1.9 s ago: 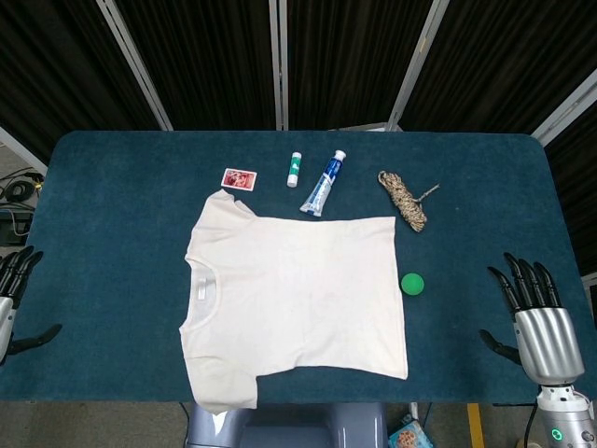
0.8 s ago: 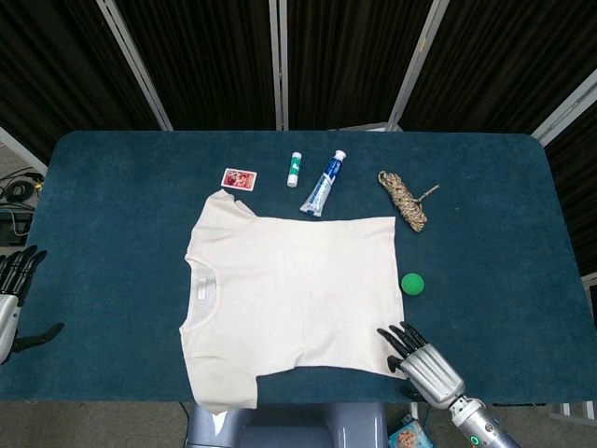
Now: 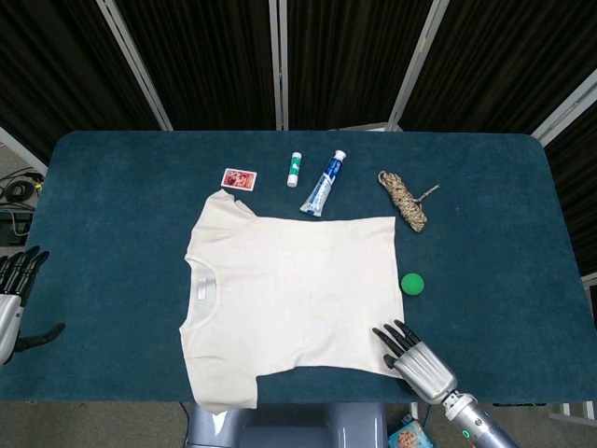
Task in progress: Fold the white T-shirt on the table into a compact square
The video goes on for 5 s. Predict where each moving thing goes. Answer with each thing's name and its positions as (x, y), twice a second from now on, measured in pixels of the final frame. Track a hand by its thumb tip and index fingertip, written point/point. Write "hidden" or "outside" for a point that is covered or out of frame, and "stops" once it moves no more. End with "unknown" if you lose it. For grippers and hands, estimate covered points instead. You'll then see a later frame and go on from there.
left robot hand: (64, 325)/(49, 252) (64, 325)/(49, 252) (75, 329)/(65, 256) (129, 351)/(137, 303) (173, 377)/(187, 359) (185, 385)/(196, 374) (189, 381)/(198, 374) (193, 378)/(199, 373) (196, 375)/(201, 371) (198, 370)/(202, 368) (199, 370)/(204, 368)
right robot hand: (398, 380)/(391, 368) (396, 372)/(389, 363) (395, 370)/(390, 365) (394, 368)/(391, 363) (396, 367)/(392, 362) (396, 367)/(392, 362) (397, 365)/(393, 361) (398, 364)/(394, 359) (399, 363)/(395, 359) (399, 363)/(395, 359) (395, 367)/(391, 364)

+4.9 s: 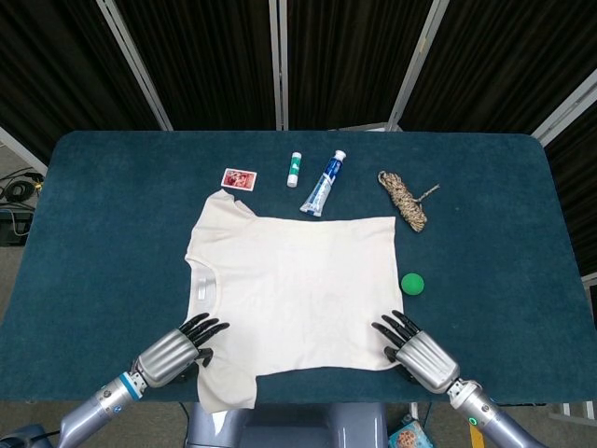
white T-shirt: (285, 297) (285, 298) (284, 309) (282, 322) (282, 326) (284, 304) (284, 294) (284, 287) stops
left robot hand: (201, 368)/(205, 366) (194, 380)/(198, 377) (182, 400)/(189, 397) (175, 412)/(182, 409) (175, 396)/(182, 393) (185, 325)/(192, 321) (193, 281)/(199, 277) (193, 261)/(199, 257) (194, 249)/(199, 245) stops
right robot hand: (396, 365)/(392, 361) (392, 377)/(389, 374) (393, 393)/(389, 390) (396, 406)/(391, 403) (399, 392)/(394, 389) (395, 329)/(391, 324) (387, 287)/(383, 281) (389, 265)/(386, 260) (389, 257)/(386, 251) (389, 253)/(385, 246) (389, 263)/(377, 231)

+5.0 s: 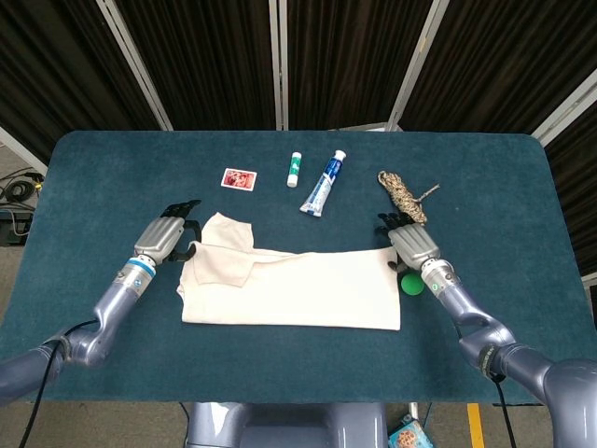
left robot hand: (194, 246)/(199, 242) (193, 248)/(198, 243) (189, 247)/(196, 227) (178, 244)/(180, 190) (191, 228)/(198, 179) (213, 225)/(221, 197) (221, 227)/(226, 213) (222, 228)/(227, 215) (224, 229)/(227, 217) (222, 230)/(224, 223) (221, 231)/(220, 227)
right robot hand: (389, 263)/(377, 231) (395, 269)/(378, 220) (406, 279)/(387, 225) (421, 293)/(407, 232) (446, 301)/(442, 235) (460, 298)/(462, 232) (461, 298)/(464, 231) (461, 298)/(463, 231) (462, 297)/(465, 230) stops

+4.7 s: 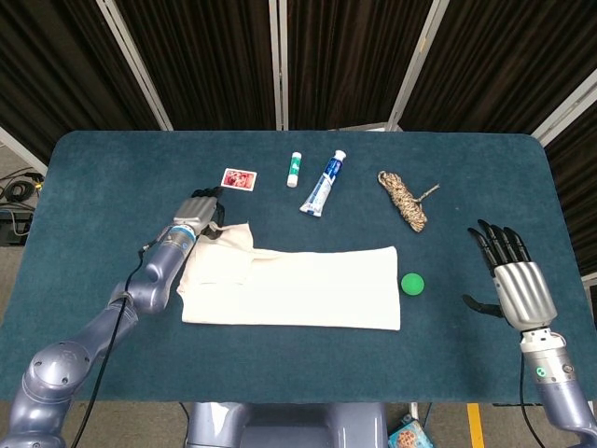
left robot hand: (221, 231)/(221, 226) (221, 231)/(220, 227) (217, 233)/(215, 230) (210, 251)/(209, 247) (202, 273)/(204, 270) (205, 279)/(208, 269) (197, 276)/(205, 243) (159, 261)/(168, 198) (98, 271)/(87, 200) (94, 284)/(83, 215) (92, 285)/(81, 217)
right robot hand: (463, 296)/(468, 228) (463, 296)/(469, 228) (463, 296)/(468, 228) (461, 298)/(466, 230) (459, 300)/(464, 231) (459, 300)/(464, 231) (459, 300)/(464, 232) (457, 303)/(460, 234) (451, 308)/(448, 243) (426, 318)/(402, 272) (401, 307)/(382, 289)

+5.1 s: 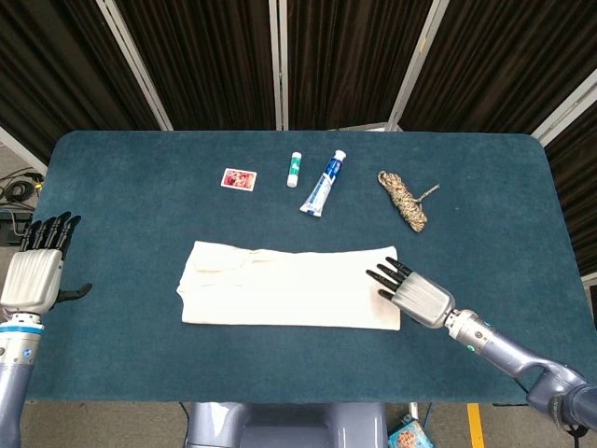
white T-shirt: (289, 287) (289, 287) (289, 287) (289, 287) (288, 287) (288, 287) (289, 287) (294, 287) (307, 288) (327, 290) (335, 291)
left robot hand: (91, 285)/(80, 217) (92, 285)/(81, 217) (94, 285)/(83, 217) (95, 287)/(86, 219) stops
right robot hand: (396, 304)/(379, 291) (392, 295)/(378, 284) (385, 293)/(368, 281) (379, 289)/(361, 278) (373, 285)/(361, 276) (374, 286)/(367, 282) (379, 288)/(375, 286) (393, 290)/(388, 287) (410, 288)/(405, 284) (430, 286)/(425, 283) (429, 283)/(424, 279)

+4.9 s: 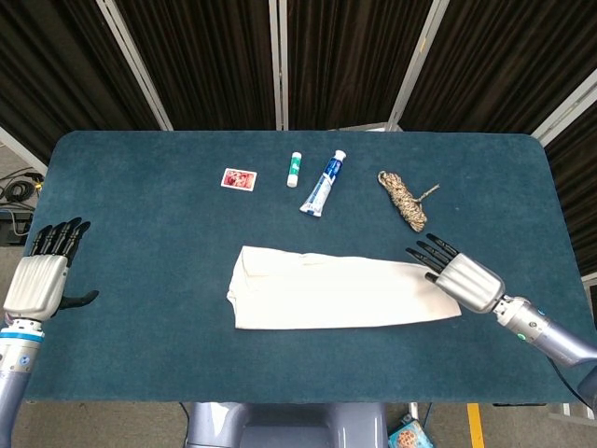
white T-shirt: (339, 291) (319, 290) (302, 289) (295, 287) (291, 287) (287, 287) stops
left robot hand: (98, 292)/(90, 222) (97, 291)/(88, 221) (95, 289)/(86, 220) (92, 287)/(81, 218) stops
right robot hand: (438, 285)/(434, 281) (390, 275)/(385, 272) (336, 262)/(330, 259) (299, 263)/(294, 259) (270, 267)/(263, 262) (253, 278)/(246, 274) (243, 286)/(237, 283) (237, 294)/(226, 287) (244, 291)/(216, 269) (264, 288)/(230, 260) (282, 291)/(252, 265)

